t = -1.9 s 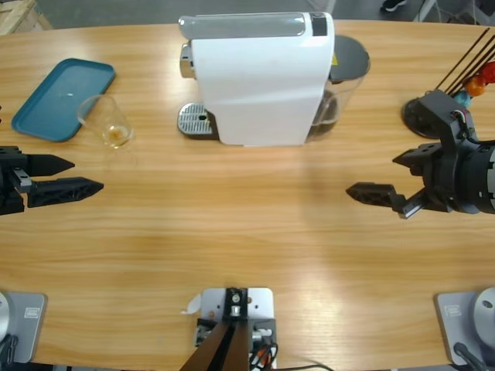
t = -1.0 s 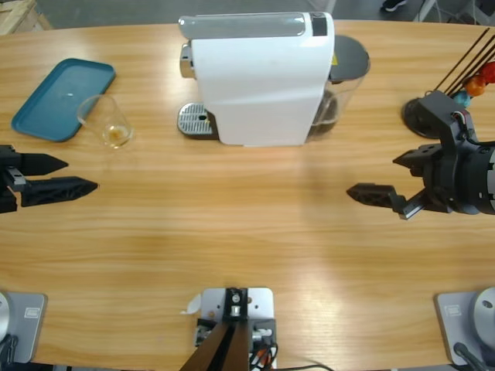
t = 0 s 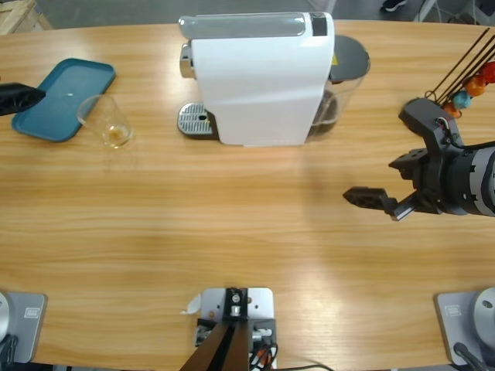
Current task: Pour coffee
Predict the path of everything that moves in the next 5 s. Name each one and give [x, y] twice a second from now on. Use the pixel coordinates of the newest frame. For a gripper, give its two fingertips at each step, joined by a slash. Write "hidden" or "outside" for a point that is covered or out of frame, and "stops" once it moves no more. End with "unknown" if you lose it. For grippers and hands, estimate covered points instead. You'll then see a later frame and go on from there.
silver coffee machine lever: [242, 26] [242, 26] [242, 26] [242, 26] [242, 26] [242, 26] [242, 25] [269, 15] [291, 10] [297, 11] [299, 11]
robot's left gripper: outside/[13, 94] [58, 29]/[70, 3] [106, 24]/outside [144, 31]/outside [154, 23]/outside [154, 19]/outside [158, 19]/outside [157, 13]/outside outside outside [38, 99]/[69, 129]
robot's right gripper: [355, 196]/[400, 165] [355, 196]/[400, 165] [355, 196]/[400, 165] [355, 196]/[400, 165] [355, 196]/[400, 165] [355, 196]/[400, 165] [355, 196]/[400, 165] [355, 196]/[400, 165] [355, 196]/[400, 165] [355, 196]/[400, 165] [391, 173]/[442, 145]

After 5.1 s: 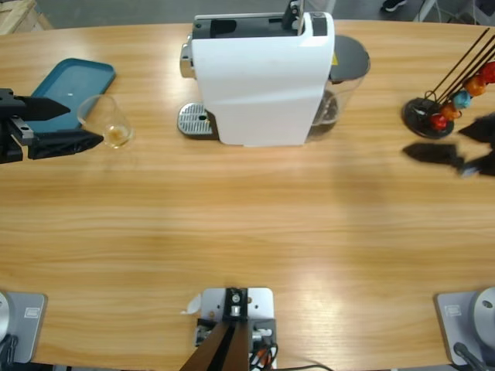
robot's left gripper: [43, 106]/[76, 138] [30, 102]/[66, 138] [34, 105]/[69, 141] [35, 107]/[70, 143] [36, 108]/[71, 145] stops
robot's right gripper: [415, 149]/[471, 130] [467, 99]/outside outside [488, 62]/outside [493, 52]/outside [484, 66]/outside [483, 71]/outside [491, 69]/outside outside outside outside

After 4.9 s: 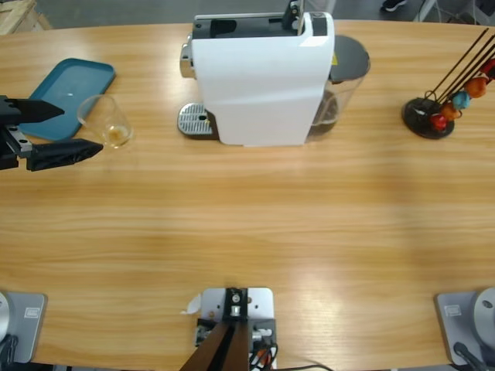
red coffee capsule: [491, 69] hidden hidden hidden hidden hidden hidden hidden hidden [207, 13] [215, 15]
robot's right gripper: outside outside outside outside outside outside outside outside outside [207, 11]/[211, 1] outside

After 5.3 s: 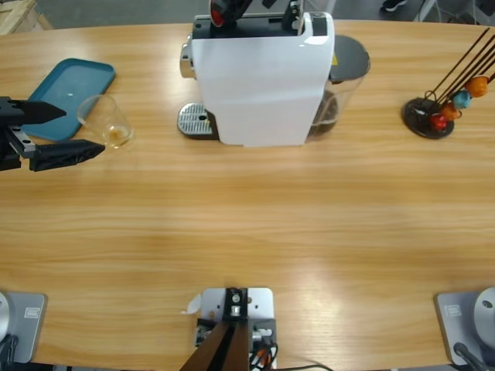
silver coffee machine lever: [299, 11] [299, 11] [299, 11] [299, 11] [299, 11] [299, 11] [299, 11] [296, 11] [291, 10] [286, 10] [276, 10]
robot's left gripper: [41, 111]/[76, 147] [41, 111]/[76, 147] [41, 112]/[76, 147] [44, 113]/[79, 148] [44, 113]/[79, 148] [44, 113]/[79, 148] [44, 113]/[80, 149] [50, 116]/[85, 151] [52, 117]/[87, 152] [54, 118]/[89, 153] [55, 119]/[91, 154]
robot's right gripper: [226, 11]/[230, 1] [216, 45]/outside [213, 36]/outside outside outside outside outside outside outside outside outside

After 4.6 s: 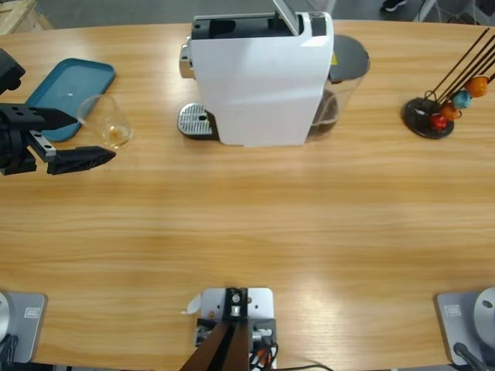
silver coffee machine lever: [285, 10] [273, 10] [261, 11] [247, 16] [244, 19] [243, 20] [243, 22] stops
robot's right gripper: outside outside outside outside [194, 6]/[194, 6] [192, 10]/[192, 10] [187, 17]/[187, 17] [186, 33]/[186, 33] [185, 38]/[196, 23] outside [321, 109]/[367, 64]

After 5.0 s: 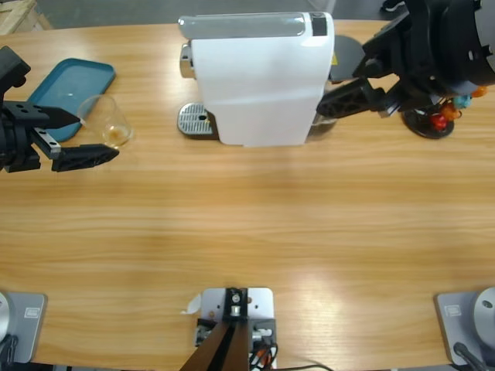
clear glass cup: [105, 121] [105, 121] [105, 121] [103, 120] [112, 119] [128, 117] [142, 88] [176, 104] [180, 104] [185, 104] [187, 104]
robot's left gripper: [57, 117]/[93, 151] [11, 101]/[53, 110] [55, 118]/[91, 128] [70, 119]/[106, 128] [80, 114]/[93, 116] [108, 111]/[118, 114] [121, 77]/[130, 85] [159, 92]/[168, 100] [168, 85]/[179, 97] [168, 80]/[194, 110] [163, 76]/[191, 107]
robot's right gripper: [321, 109]/[367, 64] [326, 138]/[366, 97] [325, 146]/[362, 107] [328, 142]/[364, 103] [329, 147]/[363, 110] [329, 150]/[362, 112] [336, 149]/[368, 112] stops

